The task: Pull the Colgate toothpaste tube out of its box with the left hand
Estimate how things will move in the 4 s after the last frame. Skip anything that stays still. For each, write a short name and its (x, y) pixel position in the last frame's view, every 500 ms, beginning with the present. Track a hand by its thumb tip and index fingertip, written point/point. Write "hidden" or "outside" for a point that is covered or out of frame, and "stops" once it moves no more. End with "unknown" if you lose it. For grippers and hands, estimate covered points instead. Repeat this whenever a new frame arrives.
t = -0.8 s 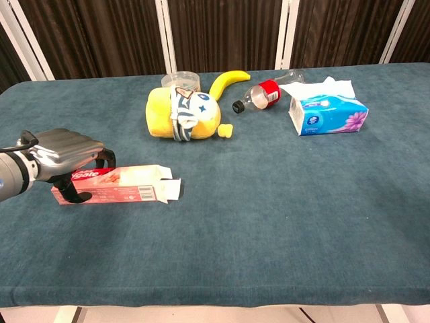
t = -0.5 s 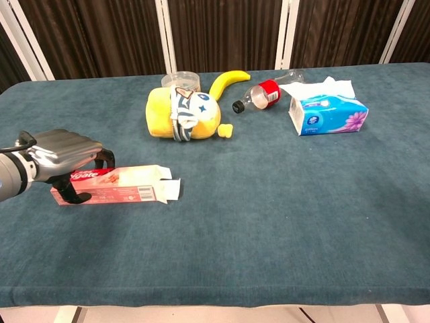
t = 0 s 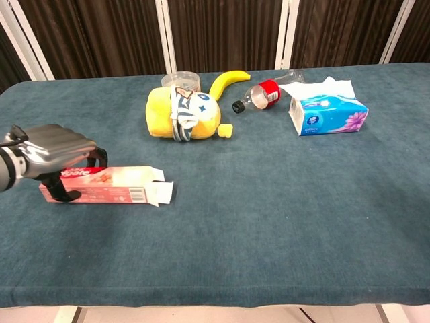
pink Colgate toothpaste box: (103, 185) (67, 143) (50, 132) (46, 129) (22, 96) (38, 116) (81, 187) (77, 202) (77, 202)
pink Colgate toothpaste tube: hidden hidden (63, 137) (95, 153) (92, 167) (90, 176) hidden (90, 176) (90, 176)
five-fingered robot hand: (80, 194)/(103, 168) (26, 143)/(58, 118) (6, 128)/(42, 106) (3, 124)/(40, 104) outside outside (49, 200)/(79, 160) (25, 215)/(69, 157) outside

